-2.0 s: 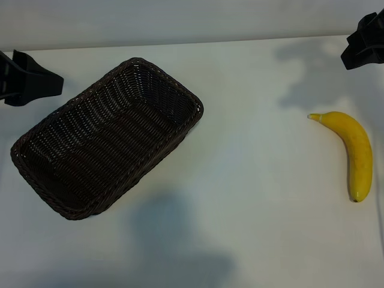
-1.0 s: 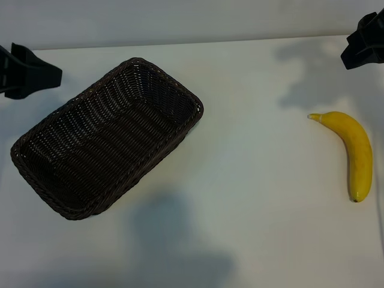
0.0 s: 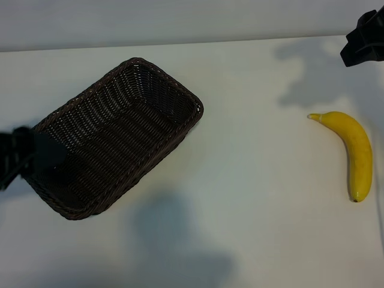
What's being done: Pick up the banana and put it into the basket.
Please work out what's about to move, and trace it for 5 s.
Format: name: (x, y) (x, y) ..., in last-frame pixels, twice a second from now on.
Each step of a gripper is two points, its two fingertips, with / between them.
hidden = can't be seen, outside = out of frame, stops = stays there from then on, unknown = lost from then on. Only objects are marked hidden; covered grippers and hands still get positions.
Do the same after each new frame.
dark brown wicker basket: (107, 139) (107, 139) (107, 139) (107, 139) (107, 139) (107, 139) (107, 139) (108, 139) (110, 139) (112, 139) (146, 106)
robot's left gripper: (36, 162)/(63, 153) outside outside outside/(13, 176) (2, 207)/(29, 188) (12, 193)/(37, 175) (28, 194)/(51, 175) (38, 196)/(58, 179) (48, 187)/(54, 182) (48, 181)/(54, 177) (69, 124)/(75, 122)

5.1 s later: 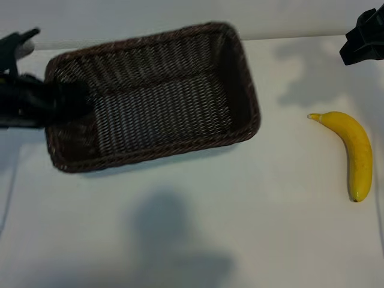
dark brown wicker basket: (153, 99) (169, 102) (176, 118) (178, 128) (181, 130) (186, 131) stops
robot's left gripper: (76, 114)/(82, 112) (104, 110)/(110, 108) (119, 121)/(125, 119) (120, 127)/(126, 126) (117, 128)/(133, 124) (115, 112)/(137, 106) (94, 73)/(120, 71) (73, 55)/(100, 56) (52, 77)/(82, 78) (38, 67)/(70, 69) (38, 67)/(70, 69)
robot's right gripper: (346, 57)/(372, 48) (346, 58)/(372, 48) (346, 57)/(372, 47) (346, 56)/(372, 47) (346, 56)/(372, 47) (346, 57)/(372, 47) (346, 57)/(372, 47) (346, 57)/(372, 47) (346, 57)/(372, 47) (352, 58)/(378, 47) (359, 59)/outside

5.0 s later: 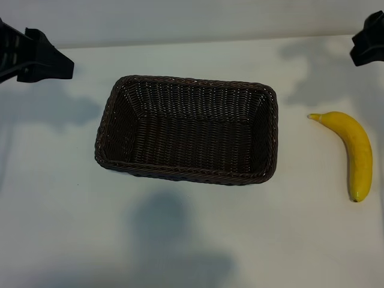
robot's left gripper: (38, 67)/(70, 69) (38, 67)/(70, 69) (38, 66)/(70, 69) (37, 63)/(69, 66) (36, 57)/(69, 60) (36, 54)/(68, 56) stops
robot's right gripper: (356, 58)/outside (366, 73)/outside (350, 98)/(380, 85) (342, 106)/(370, 94) (350, 113)/(379, 102) (343, 131)/(370, 123) (342, 129)/(369, 121) (335, 122)/(361, 115) (333, 136)/(358, 129) (337, 139)/(362, 131) (339, 139)/(363, 131)

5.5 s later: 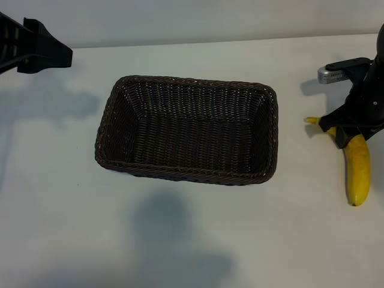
yellow banana: (350, 153) (354, 148) (358, 86) (294, 71) (245, 105) (231, 111) (215, 132) (206, 139) stops
robot's left gripper: (36, 53)/(68, 57) (36, 52)/(68, 56) (36, 52)/(68, 55) (34, 45)/(67, 48) (34, 45)/(67, 48) (34, 45)/(67, 48) (34, 45)/(67, 48) (36, 51)/(68, 55) stops
robot's right gripper: (341, 145)/(359, 140) (344, 143)/(362, 138) (348, 77)/(370, 73) (284, 60)/(303, 54) (231, 96)/(249, 87) (216, 101)/(232, 93) (210, 105)/(238, 91) (261, 81)/(291, 70) (332, 73)/(365, 61) (353, 78)/outside (360, 67)/outside

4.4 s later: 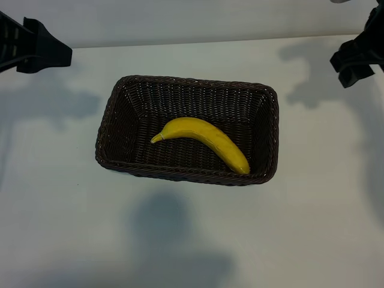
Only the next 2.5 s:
robot's right gripper: (348, 81)/(382, 68) (363, 67)/outside (352, 69)/outside (354, 67)/outside stops

